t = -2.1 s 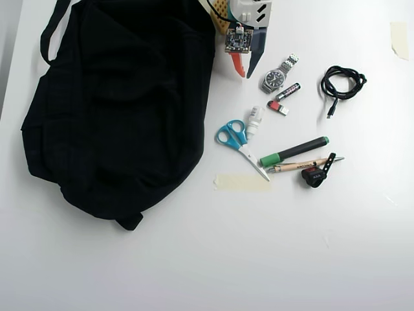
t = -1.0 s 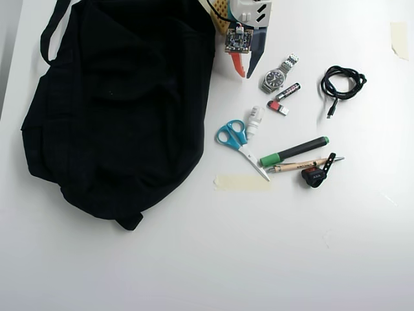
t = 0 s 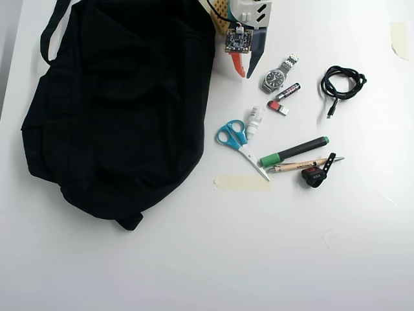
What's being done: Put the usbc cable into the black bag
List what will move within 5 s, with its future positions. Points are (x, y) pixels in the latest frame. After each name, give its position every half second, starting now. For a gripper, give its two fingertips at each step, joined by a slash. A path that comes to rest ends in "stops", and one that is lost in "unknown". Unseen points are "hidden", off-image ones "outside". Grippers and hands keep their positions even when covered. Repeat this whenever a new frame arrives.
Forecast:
orange and grey gripper: (243, 76)/(248, 78) (243, 76)/(248, 78) (243, 76)/(248, 78) (243, 76)/(248, 78) (243, 76)/(248, 78) (243, 76)/(248, 78) (251, 79)/(256, 80) (272, 86)/(277, 87) (301, 67)/(306, 66) (323, 66)/(328, 64) (342, 72)/(346, 69)

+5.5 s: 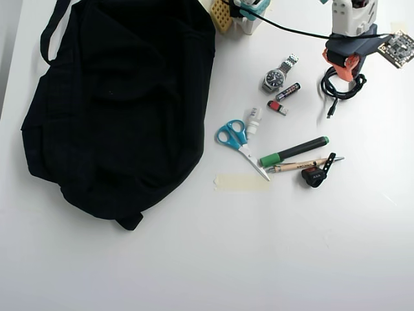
orange and grey gripper: (350, 81)/(354, 78) (357, 80)/(361, 77) (330, 93)/(353, 78) (310, 95)/(343, 73) (302, 90)/(339, 67) (301, 84)/(339, 61) (300, 83)/(340, 61) (301, 91)/(341, 67) (301, 96)/(342, 71) (302, 102)/(343, 75) (303, 102)/(346, 77)

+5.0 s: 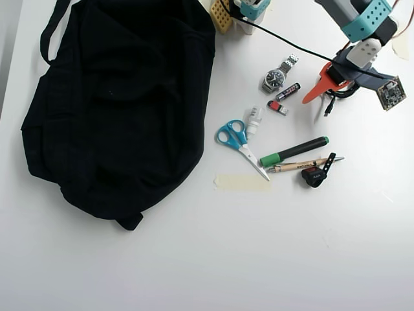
orange and grey gripper: (303, 102)/(346, 77) (305, 101)/(349, 76) (312, 105)/(354, 78) (319, 108)/(359, 79) (320, 110)/(360, 81) (321, 111)/(360, 81) (321, 111)/(360, 81) (321, 111)/(360, 81) (321, 111)/(360, 81) (322, 110)/(360, 81) (328, 105)/(360, 81)

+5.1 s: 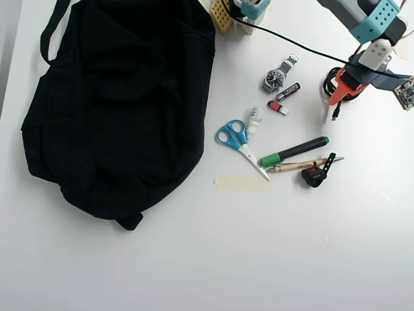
coiled black USB-C cable: (345, 87) (356, 87) (359, 88) (359, 86) (384, 72) (359, 68) (326, 65) (281, 65) (211, 74) (164, 75) (132, 77)
orange and grey gripper: (330, 104)/(360, 81) (345, 94)/(360, 81) (349, 92)/(359, 83) (346, 91)/(354, 84) (363, 79)/(371, 74) (338, 75)/(346, 71) (306, 72)/(314, 70) (263, 71)/(271, 71) (197, 75)/(204, 77) (152, 72)/(158, 76) (154, 67)/(159, 71)

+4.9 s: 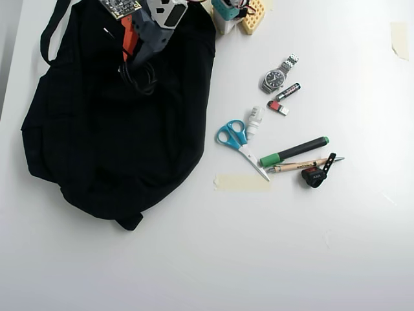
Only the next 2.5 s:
coiled black USB-C cable: (135, 73) (124, 91) (120, 97) stops
orange and grey gripper: (123, 66)/(128, 71) (239, 71)/(245, 74) (278, 80)/(283, 81) (278, 86)/(283, 86) (263, 76)/(268, 77) (263, 76)/(268, 77)

